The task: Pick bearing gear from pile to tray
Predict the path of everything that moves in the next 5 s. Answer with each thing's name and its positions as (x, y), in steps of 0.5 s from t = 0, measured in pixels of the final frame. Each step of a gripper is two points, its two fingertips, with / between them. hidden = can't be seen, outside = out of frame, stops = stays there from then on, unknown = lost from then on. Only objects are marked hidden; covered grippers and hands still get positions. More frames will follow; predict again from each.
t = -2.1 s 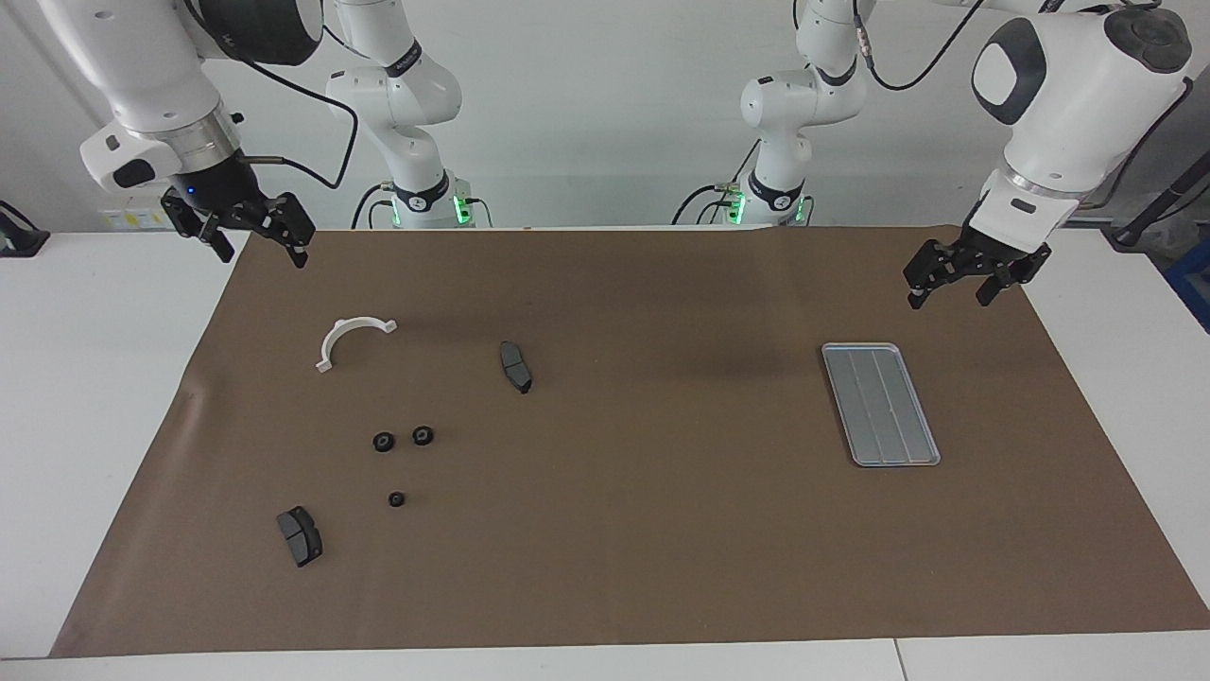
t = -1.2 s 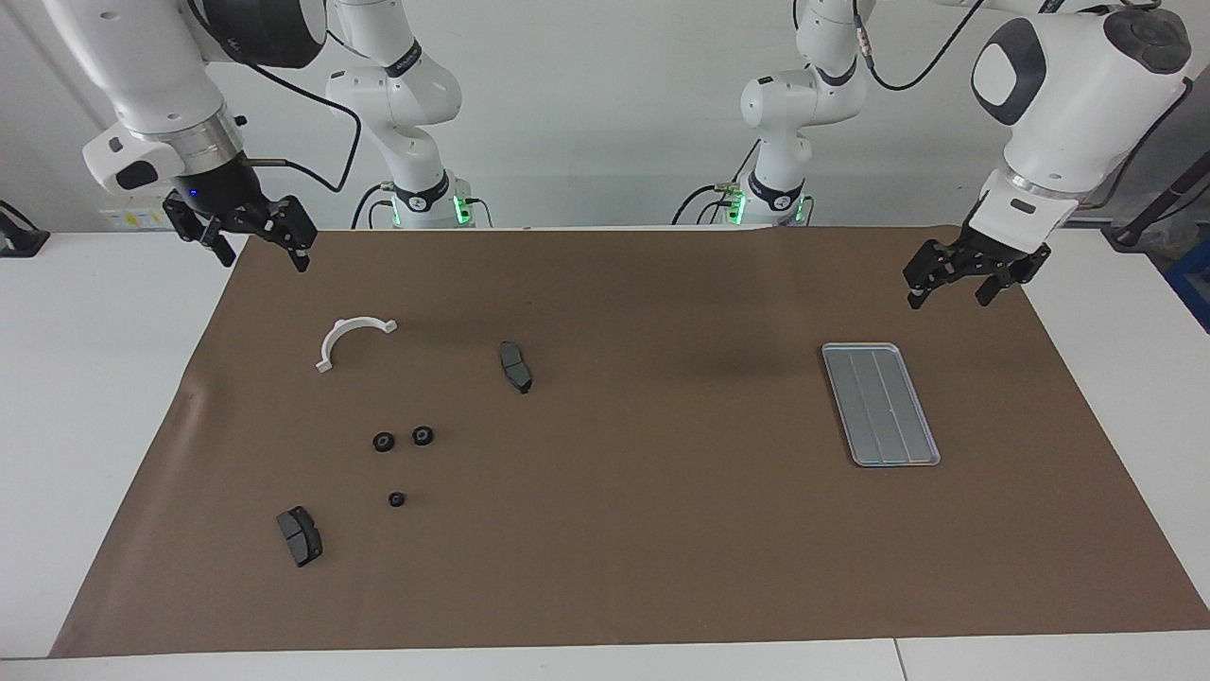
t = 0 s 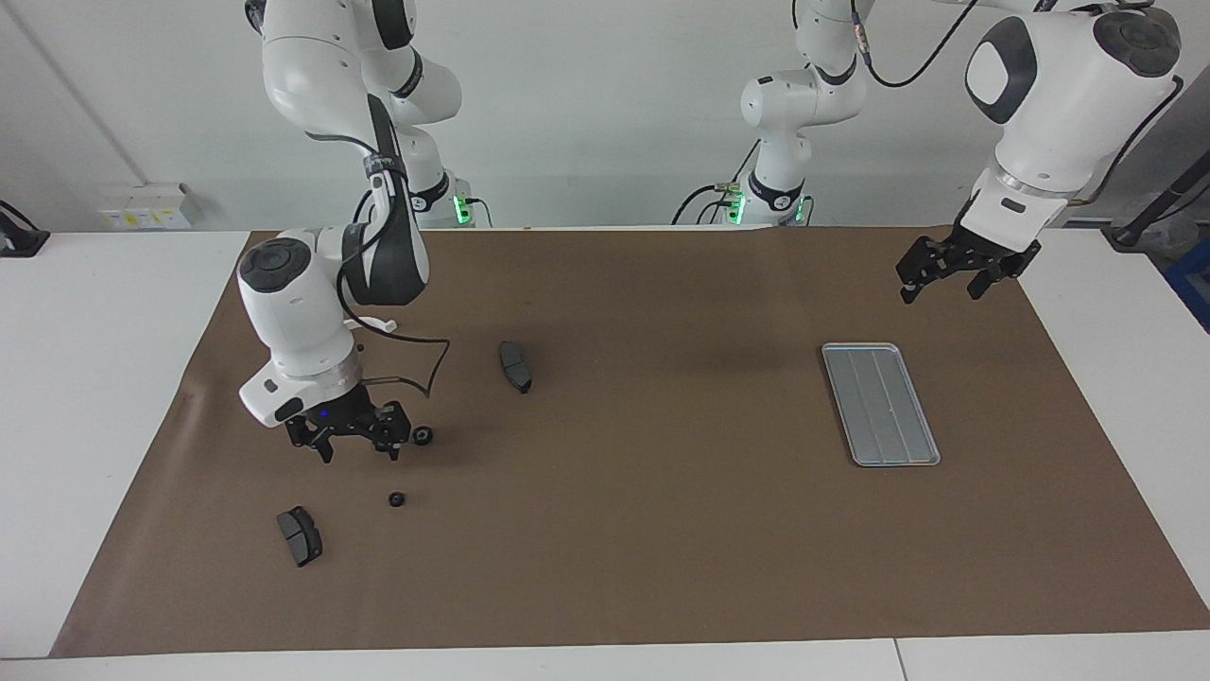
small black bearing gear: (397, 499) (397, 499) (397, 499) (397, 499) (397, 499) (397, 499) (397, 499) (401, 490) (445, 459) (547, 432) (648, 405)
robot's right gripper: (330, 459)/(391, 457) (361, 495)/(418, 493) (374, 502)/(422, 500) (381, 504)/(417, 502) (380, 504)/(416, 502) (380, 503)/(414, 502) (387, 503)/(402, 502) (388, 498)/(403, 498) (437, 462)/(452, 463) (587, 424)/(601, 425) (650, 408)/(663, 409)

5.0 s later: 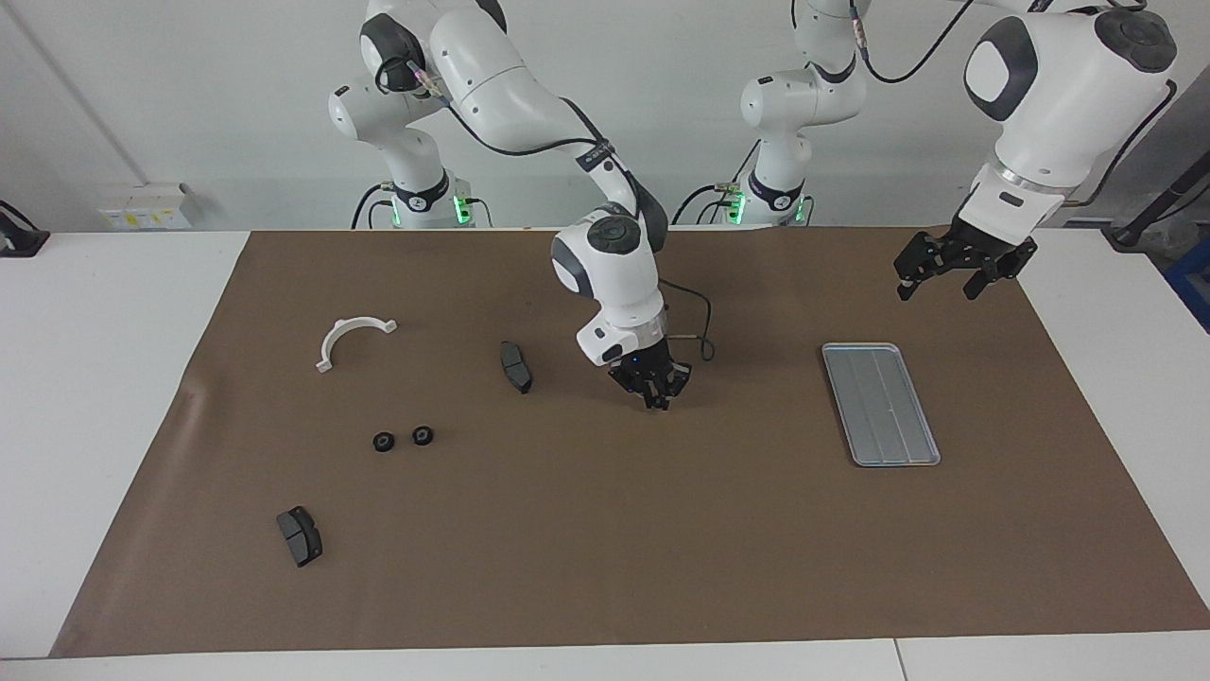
robot's left gripper: (907, 295)/(969, 293) (904, 295)/(966, 293) (884, 299)/(943, 293) (790, 330)/(845, 320) (716, 367)/(767, 350) (652, 410)/(698, 391) (632, 411)/(676, 394) (627, 406)/(668, 392) stops
robot's right gripper: (651, 407)/(664, 408) (631, 402)/(677, 407) (534, 418)/(589, 426) (419, 442)/(476, 441) (389, 443)/(445, 432) (392, 437)/(445, 425) (406, 431)/(440, 424) stops

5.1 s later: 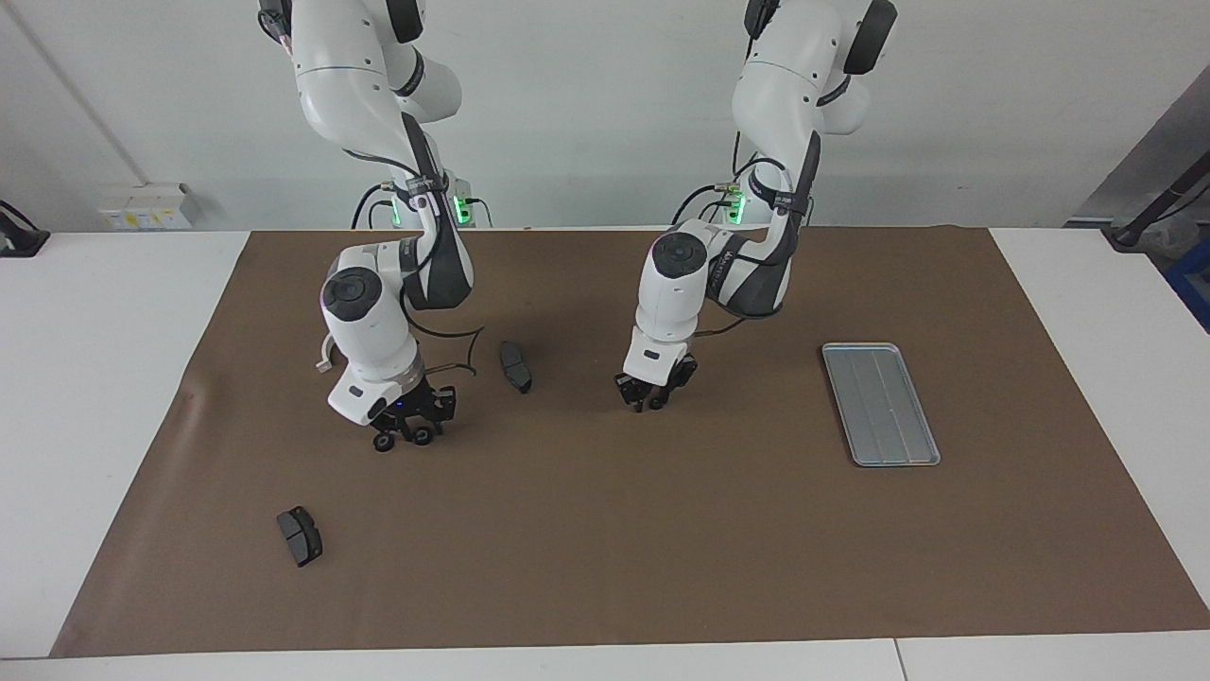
small black bearing gear: (656, 403) (654, 403) (650, 405) (650, 405) (672, 412) (742, 412) (843, 403) (878, 405) (870, 411) stops
black bearing gear: (422, 435) (424, 435) (427, 433) (431, 416) (464, 392) (538, 380) (612, 378) (633, 384) stops
robot's left gripper: (636, 409)/(661, 400) (640, 408)/(659, 402) (644, 408)/(658, 403) (645, 407)/(657, 403) (657, 414)/(669, 410) (741, 417)/(754, 414) (839, 401)/(854, 402) (888, 403)/(902, 404) (867, 412)/(881, 414) stops
robot's right gripper: (408, 437)/(438, 431) (412, 437)/(435, 432) (416, 436)/(436, 433) (416, 418)/(437, 415) (460, 391)/(481, 390) (530, 379)/(550, 379) (609, 379)/(628, 380) (625, 387)/(643, 388) (604, 386)/(653, 388) (496, 411)/(550, 416) (381, 435)/(440, 430)

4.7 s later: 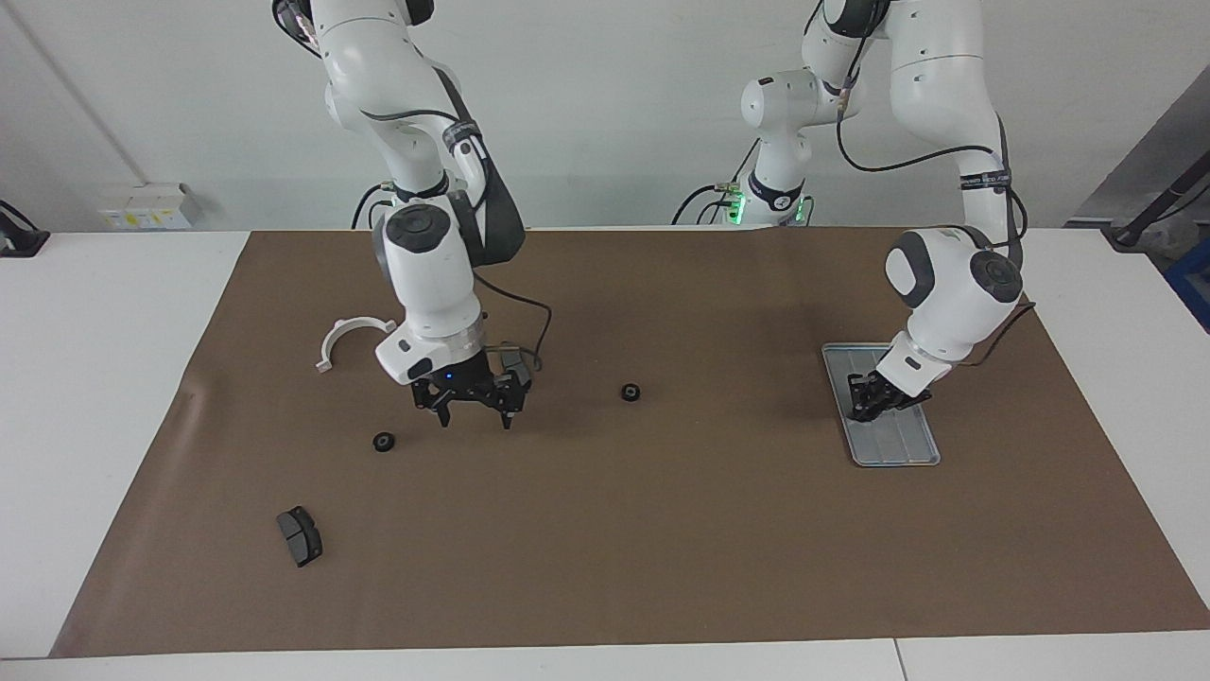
black bearing gear: (384, 441) (384, 441) (384, 441) (384, 441) (384, 441) (384, 441) (384, 441) (385, 441) (387, 441) (393, 424) (392, 402)
robot's left gripper: (858, 413)/(872, 414) (860, 412)/(881, 413) (832, 417)/(853, 417) (731, 407)/(749, 403) (656, 389)/(676, 383) (625, 397)/(654, 388) (620, 400)/(651, 390) (613, 395)/(644, 387) (609, 391)/(638, 383) stops
robot's right gripper: (451, 422)/(507, 425) (353, 439)/(412, 428) (347, 447)/(402, 430) (358, 448)/(403, 435) (362, 448)/(401, 437) (366, 448)/(402, 437) (366, 447)/(402, 437) (371, 446)/(391, 441) (379, 446)/(399, 441) (383, 429)/(405, 426) (379, 407)/(401, 404)

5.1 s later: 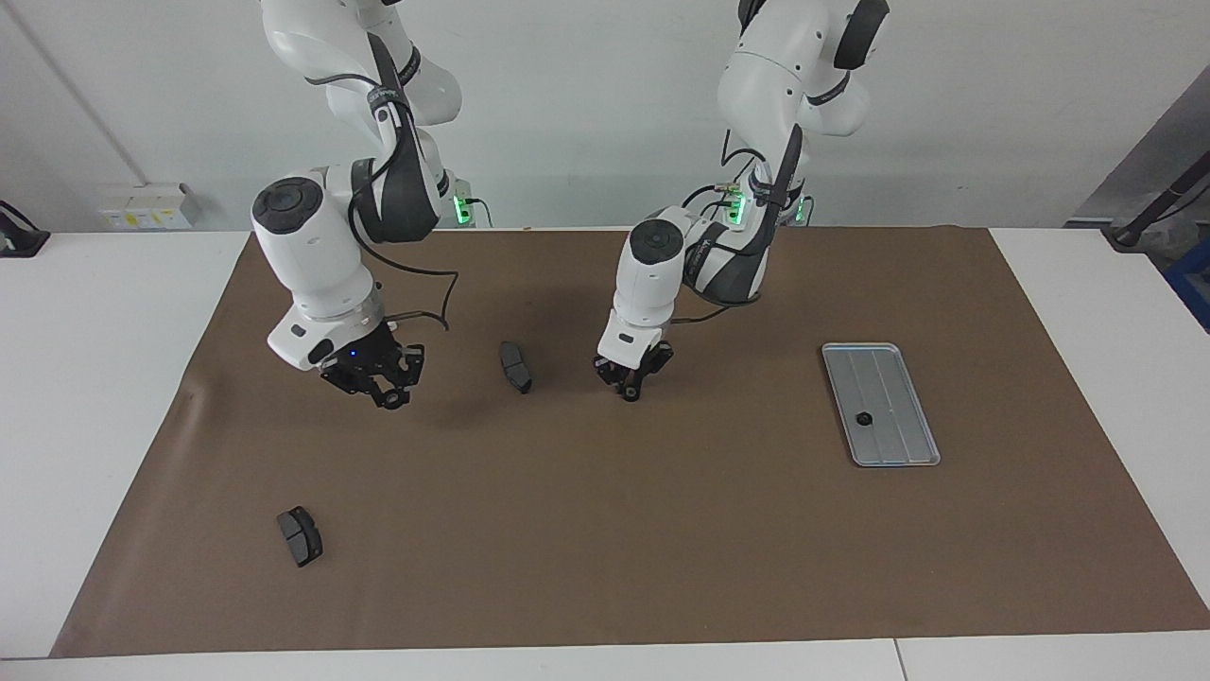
black bearing gear: (630, 392) (668, 411) (799, 418) (882, 406) stops
black bearing gear: (391, 397) (443, 378) (555, 375) (618, 375) (627, 386) stops
robot's left gripper: (618, 390)/(634, 385) (657, 408)/(673, 402) (790, 412)/(807, 409) (879, 398)/(896, 400) (885, 391)/(903, 394) (869, 388)/(908, 393) (779, 394)/(811, 389) (690, 390)/(720, 381) (623, 390)/(649, 383) (611, 395)/(637, 387) (615, 394)/(640, 386)
robot's right gripper: (381, 402)/(403, 399) (431, 383)/(453, 381) (546, 378)/(566, 378) (614, 378)/(633, 378) (619, 390)/(638, 391) (586, 395)/(636, 397) (471, 407)/(528, 413) (376, 390)/(439, 400) (295, 325)/(361, 334) (221, 259)/(290, 268) (236, 241)/(302, 247)

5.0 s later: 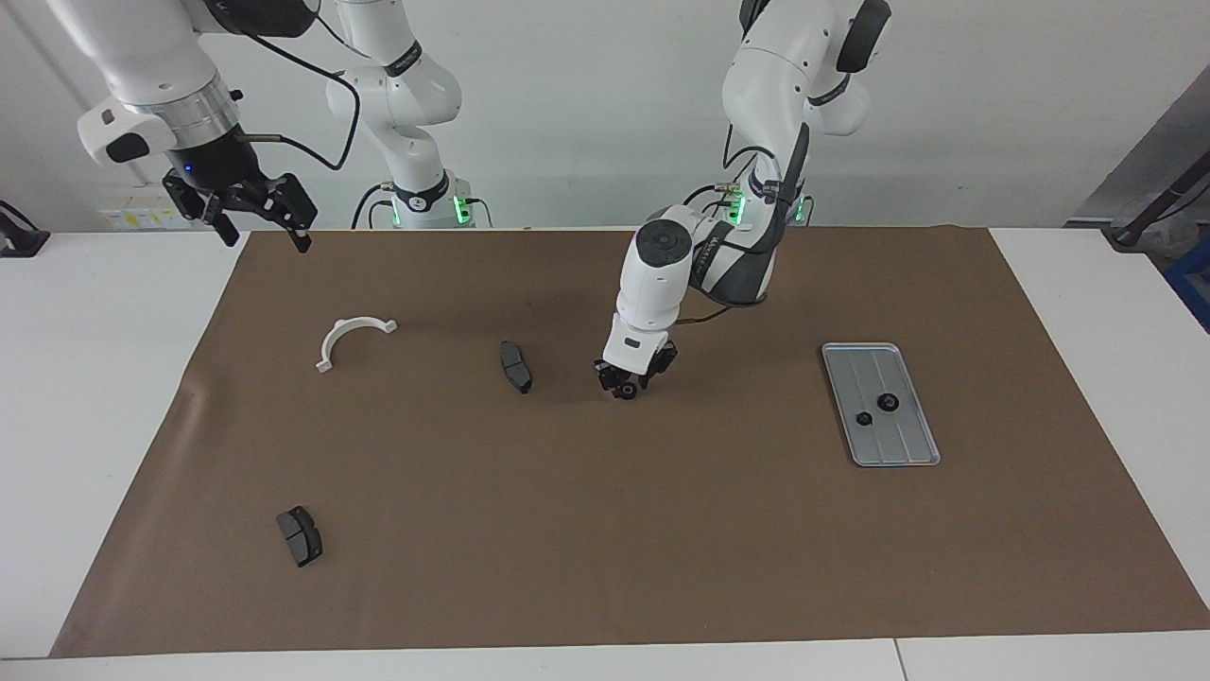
black bearing gear: (626, 390) (626, 390) (626, 390) (626, 390) (626, 390) (627, 391) (629, 394) (630, 395) (635, 399) (658, 411) (764, 428)
robot's left gripper: (614, 394)/(640, 386) (616, 392)/(640, 383) (613, 389)/(636, 381) (610, 387)/(632, 379) (608, 385)/(629, 379) (613, 389)/(631, 383) (617, 393)/(634, 387) (618, 393)/(633, 388) (621, 395)/(636, 390) (645, 409)/(661, 402) (756, 427)/(772, 421)

